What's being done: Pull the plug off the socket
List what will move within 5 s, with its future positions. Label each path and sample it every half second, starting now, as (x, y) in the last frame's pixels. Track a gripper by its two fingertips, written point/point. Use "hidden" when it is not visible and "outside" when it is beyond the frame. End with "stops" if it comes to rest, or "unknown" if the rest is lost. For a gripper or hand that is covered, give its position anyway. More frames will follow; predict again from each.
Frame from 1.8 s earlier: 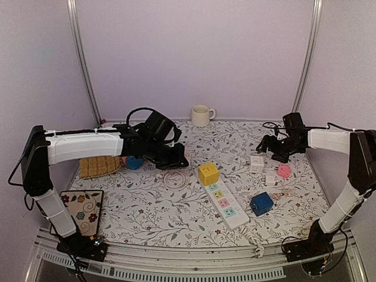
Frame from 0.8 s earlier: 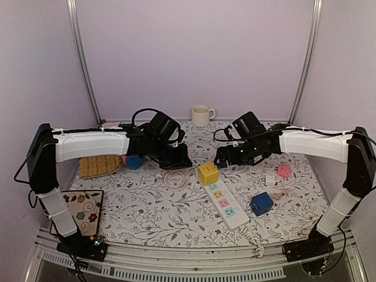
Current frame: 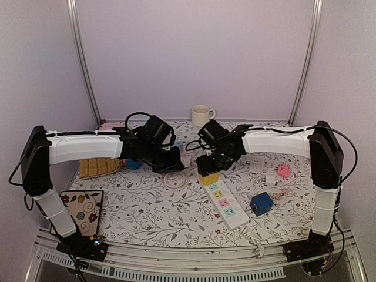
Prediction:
yellow cube adapter: (208, 174) (208, 174) (204, 161) (197, 158) (193, 157) (191, 153) (189, 145) (207, 142) (224, 153) (234, 163) (241, 168)
long white power strip: (222, 197) (222, 197) (216, 186) (211, 186) (208, 186) (203, 186) (195, 186) (189, 189) (191, 190) (202, 190) (214, 188)
robot's left gripper: (181, 169)/(183, 168) (179, 172)/(182, 171) (181, 171)/(188, 168) (176, 160)/(184, 154) (177, 155)/(184, 149) (177, 154)/(182, 149) (170, 157)/(175, 153) (163, 161)/(168, 157) (165, 162)/(170, 158) (184, 159)/(189, 155) (202, 157)/(207, 154)
robot's right gripper: (199, 173)/(215, 168) (201, 175)/(214, 170) (197, 163)/(211, 158) (190, 156)/(204, 151) (186, 155)/(199, 150) (185, 155)/(198, 151) (185, 144)/(199, 141) (199, 137)/(211, 137) (219, 151)/(231, 154) (227, 160)/(238, 164) (235, 165)/(247, 169)

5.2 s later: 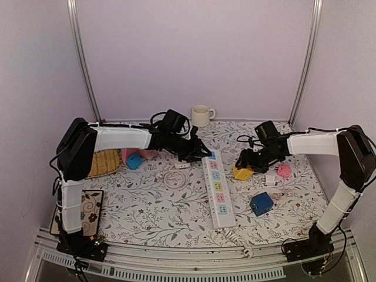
yellow cube adapter: (243, 170) (242, 166) (234, 160) stops
small light blue plug: hidden hidden hidden (179, 147) (179, 147) (179, 147) (179, 147) (178, 146) (179, 145) (189, 145) (195, 150)
round pink corded socket: (180, 157) (180, 157) (180, 157) (180, 157) (180, 157) (180, 157) (180, 157) (180, 157) (183, 156) (195, 156) (202, 162)
flat white square plug: (182, 163) (182, 163) (182, 163) (182, 163) (182, 163) (182, 163) (182, 163) (181, 164) (183, 167) (193, 169) (199, 175)
robot's left gripper: (205, 158)/(210, 155) (205, 163)/(213, 159) (200, 163)/(212, 158) (182, 144)/(197, 141) (172, 143)/(188, 141) (171, 143)/(183, 142) (173, 145)/(182, 144) (172, 146)/(181, 146) (173, 144)/(182, 141) (184, 144)/(193, 141) (190, 149)/(199, 146)
robot's right gripper: (236, 166)/(250, 170) (238, 162)/(254, 167) (239, 156)/(256, 161) (238, 153)/(257, 158) (238, 150)/(257, 155) (239, 150)/(258, 156) (238, 151)/(257, 157) (232, 152)/(251, 158) (215, 156)/(232, 161) (200, 155)/(215, 159) (203, 156)/(210, 158)

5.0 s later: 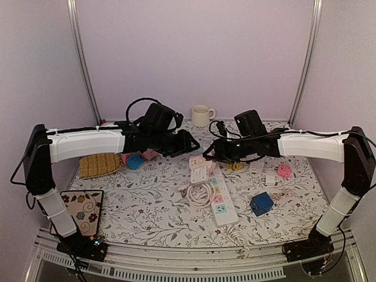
small light blue plug: (196, 150) (196, 149) (196, 148) (193, 147) (192, 139) (193, 137) (190, 136) (182, 153) (175, 169) (174, 180) (178, 180)
round pink corded socket: (203, 162) (202, 162) (202, 160) (200, 159) (197, 151) (199, 150) (208, 154) (213, 152) (218, 149) (219, 147) (220, 146)
flat white square plug: (199, 175) (198, 174) (198, 174) (196, 173) (193, 166) (194, 164) (204, 168) (208, 165) (212, 163) (213, 160) (214, 160)
robot's left gripper: (190, 149)/(199, 146) (189, 149)/(198, 147) (188, 147)/(196, 145) (185, 146)/(193, 143) (184, 138)/(193, 136) (185, 137)/(193, 134) (181, 136)/(190, 134) (165, 140)/(174, 137) (169, 168)/(177, 165) (169, 179)/(177, 176) (165, 179)/(179, 175)
robot's right gripper: (203, 156)/(210, 158) (205, 157)/(210, 158) (206, 154)/(211, 155) (205, 152)/(210, 153) (203, 145)/(208, 146) (204, 143)/(209, 144) (212, 149)/(218, 150) (219, 151)/(225, 152) (220, 144)/(226, 146) (221, 142)/(227, 144) (222, 141)/(228, 143)

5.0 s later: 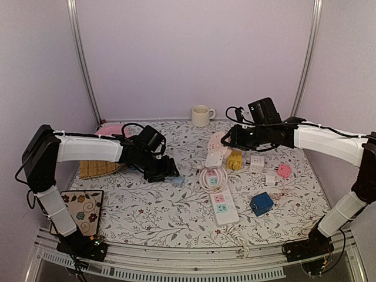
round pink corded socket: (220, 146) (219, 146) (214, 145) (210, 143) (210, 143) (208, 143) (204, 144) (200, 143) (193, 147) (208, 153) (206, 157)
flat white square plug: (214, 160) (214, 160) (208, 160) (204, 159) (203, 159) (202, 159) (198, 159) (192, 158) (187, 160) (176, 154) (169, 164)
robot's left gripper: (165, 179)/(179, 175) (177, 163)/(192, 159) (192, 154)/(211, 152) (198, 155)/(217, 155) (198, 156)/(214, 157) (198, 156)/(213, 156) (191, 154)/(206, 154) (187, 152)/(202, 152) (181, 154)/(197, 156) (170, 149)/(184, 147) (160, 160)/(175, 156)
robot's right gripper: (222, 141)/(228, 143) (221, 142)/(227, 143) (215, 141)/(221, 142) (210, 139)/(216, 140) (210, 139)/(215, 140) (210, 139)/(216, 140) (208, 139)/(213, 140) (205, 138)/(210, 140) (199, 142)/(204, 144) (211, 148)/(216, 151) (209, 152)/(214, 154)

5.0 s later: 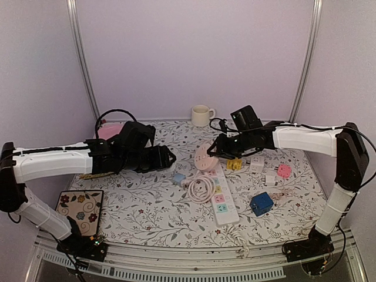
small light blue plug: (179, 179) (175, 167) (172, 161) (172, 161) (172, 161) hidden hidden hidden (172, 161) stops
round pink corded socket: (206, 157) (200, 143) (206, 133) (230, 130) (238, 137) (240, 142) stops
flat white square plug: (168, 165) (155, 189) (152, 196) (151, 197) (164, 196) (183, 193) (186, 194) stops
flat blue square plug: hidden hidden hidden hidden hidden hidden hidden (134, 162) (134, 162) (134, 162) (142, 164)
robot's left gripper: (159, 162)/(174, 158) (148, 186)/(163, 182) (145, 192)/(160, 189) (145, 194)/(160, 190) (161, 192)/(176, 190) (176, 188)/(193, 188) (176, 181)/(197, 182) (148, 151)/(168, 148) (120, 134)/(139, 127) (126, 139)/(143, 134) (134, 145)/(148, 141)
robot's right gripper: (208, 153)/(213, 155) (204, 138)/(209, 139) (209, 128)/(214, 130) (234, 127)/(238, 130) (242, 131)/(249, 138) (247, 117)/(259, 128) (251, 114)/(265, 127) (252, 119)/(265, 131) (250, 123)/(263, 134) stops

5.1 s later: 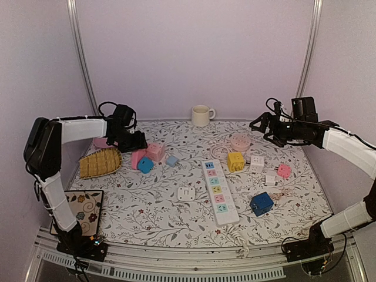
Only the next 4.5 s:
pink triangular socket: (139, 154) (143, 155) (145, 150) (157, 148) (172, 151) (180, 153) (181, 154) (182, 158) (181, 160) (179, 161)
pink cube adapter: (155, 152) (154, 148) (157, 143) (172, 139) (190, 142) (198, 144) (198, 145) (198, 149) stops
flat blue square plug: (145, 165) (154, 163) (155, 158) (167, 158) (182, 163) (190, 166) (191, 167) (191, 171) (191, 172) (189, 173)
robot's left gripper: (134, 149)/(147, 146) (138, 151)/(144, 151) (140, 149)/(146, 148) (151, 137)/(157, 135) (167, 149)/(173, 148) (173, 150)/(179, 149) (172, 152)/(179, 151) (171, 159)/(178, 158) stops
robot's right gripper: (250, 125)/(264, 137) (249, 128)/(262, 139) (245, 129)/(259, 140) (219, 132)/(233, 141) (196, 135)/(209, 145) (193, 138)/(204, 149) (194, 139)/(202, 148) (194, 144)/(202, 152) stops

